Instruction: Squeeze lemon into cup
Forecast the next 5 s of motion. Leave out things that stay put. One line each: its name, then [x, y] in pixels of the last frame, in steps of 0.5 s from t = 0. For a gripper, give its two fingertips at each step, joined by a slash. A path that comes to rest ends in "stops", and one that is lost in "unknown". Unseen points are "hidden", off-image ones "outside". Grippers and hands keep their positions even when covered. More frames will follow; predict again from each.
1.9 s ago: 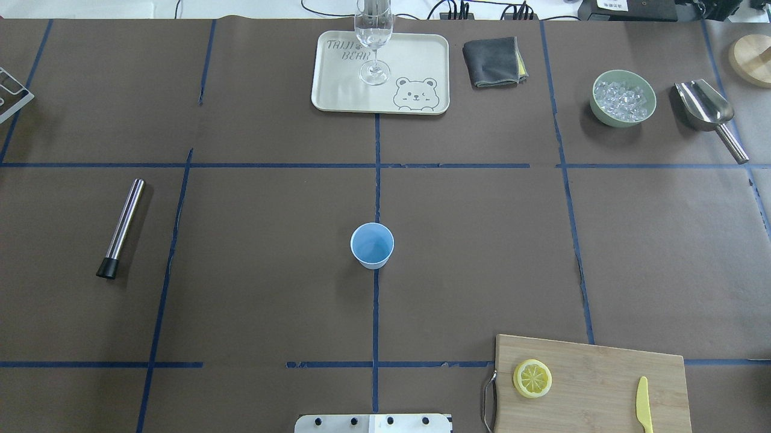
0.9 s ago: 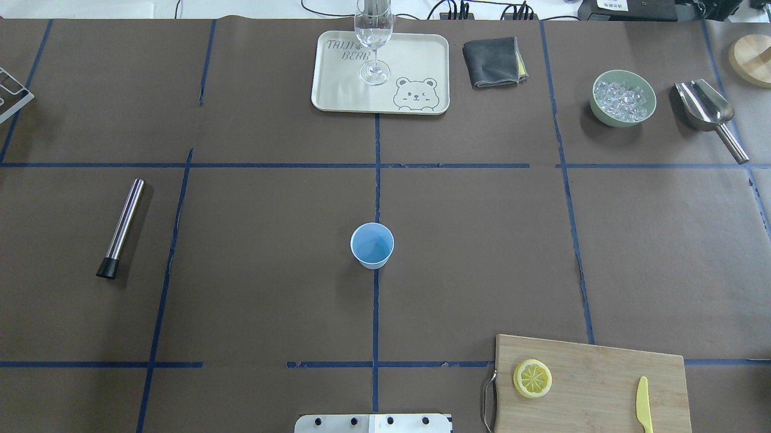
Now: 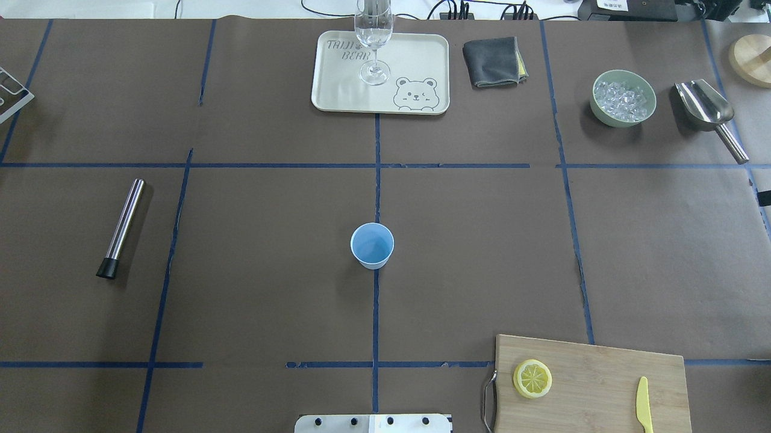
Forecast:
robot's right gripper: [756, 202]/outside [642, 248]/[686, 244] [565, 308]/[616, 306] [512, 355]/[562, 350] [498, 370]/[547, 367] [508, 373]/[558, 369] [510, 376]/[559, 372] [510, 377]/[556, 374] stops

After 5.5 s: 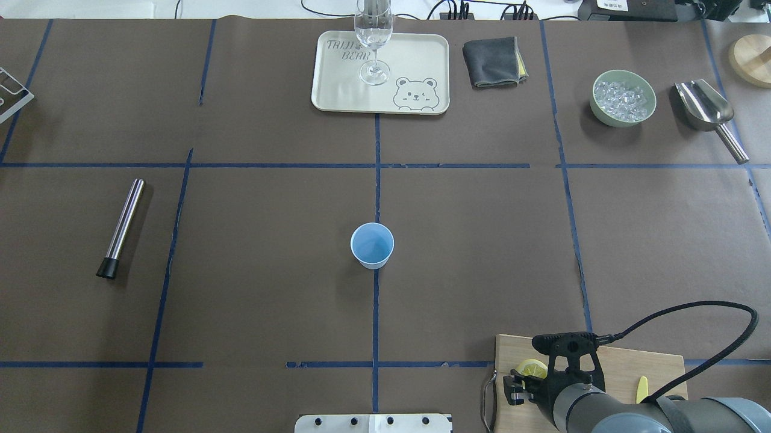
lemon slice: [532, 376] [532, 371] [532, 366] [526, 357] [489, 320] [466, 297] hidden hidden hidden [373, 250] [373, 250]
robot's right gripper: [516, 378]/[551, 375] [516, 376]/[548, 374] [510, 376]/[543, 373] [512, 360]/[543, 359] [477, 326]/[503, 327] [427, 277]/[454, 279] [382, 230]/[407, 232] [364, 223]/[385, 224] [357, 232]/[386, 234] [346, 233]/[396, 235] [396, 202]/[447, 197]

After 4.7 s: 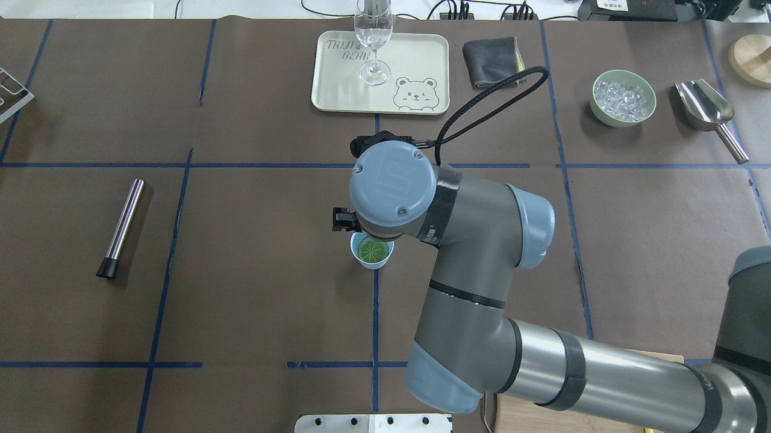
robot's left gripper: outside outside outside outside outside outside/[34, 126] [65, 161]/[108, 168] [101, 185]/[140, 194] [119, 196]/[150, 204] [132, 198]/[146, 202] [142, 190]/[154, 195]
robot's right gripper: [359, 228]/[410, 227] [448, 173]/[498, 162] [618, 144]/[660, 124] [765, 153]/outside outside outside stops

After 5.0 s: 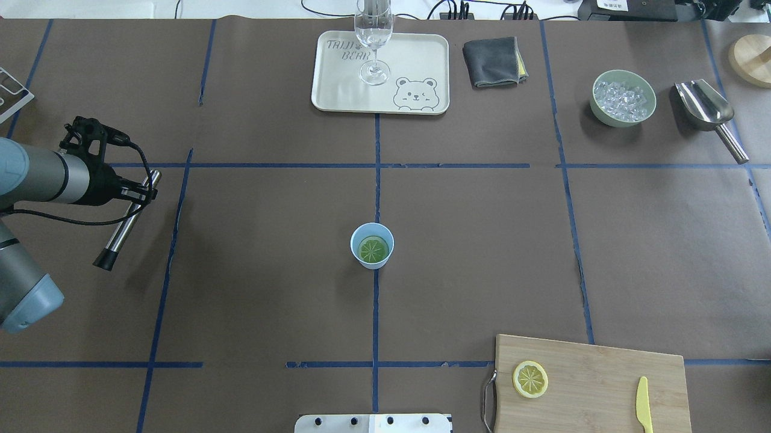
steel muddler with black tip: [128, 221] [160, 172] [217, 137] [298, 147] [360, 180] [373, 198] [375, 212] [383, 196] [359, 157] [270, 155] [190, 190]
robot's left gripper: [143, 189]/[155, 194] [182, 139]/[192, 147] [212, 80]/[224, 89] [315, 111]/[325, 121] [369, 148]/[380, 157] [380, 159]/[391, 168] [380, 183]/[391, 192] [392, 166]/[404, 176] [376, 114]/[388, 124] [275, 113]/[286, 122] [160, 176]/[172, 181]

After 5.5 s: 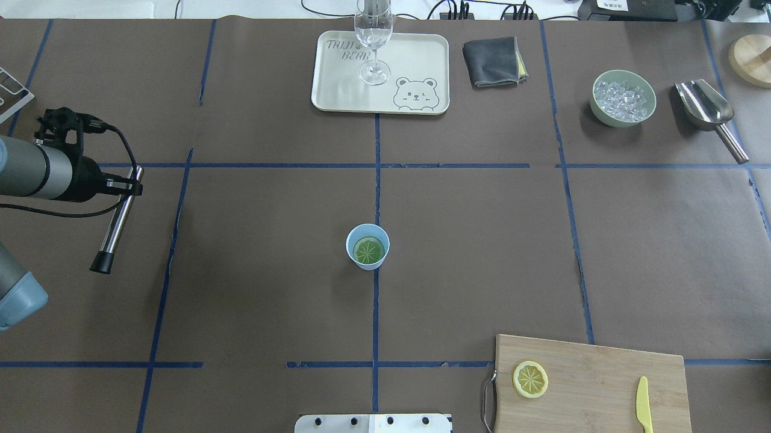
robot's left gripper: [127, 187]/[140, 189] [119, 189]/[132, 191] [115, 189]/[130, 191] [96, 185]/[139, 191] [36, 149]/[81, 167] outside outside outside outside stops

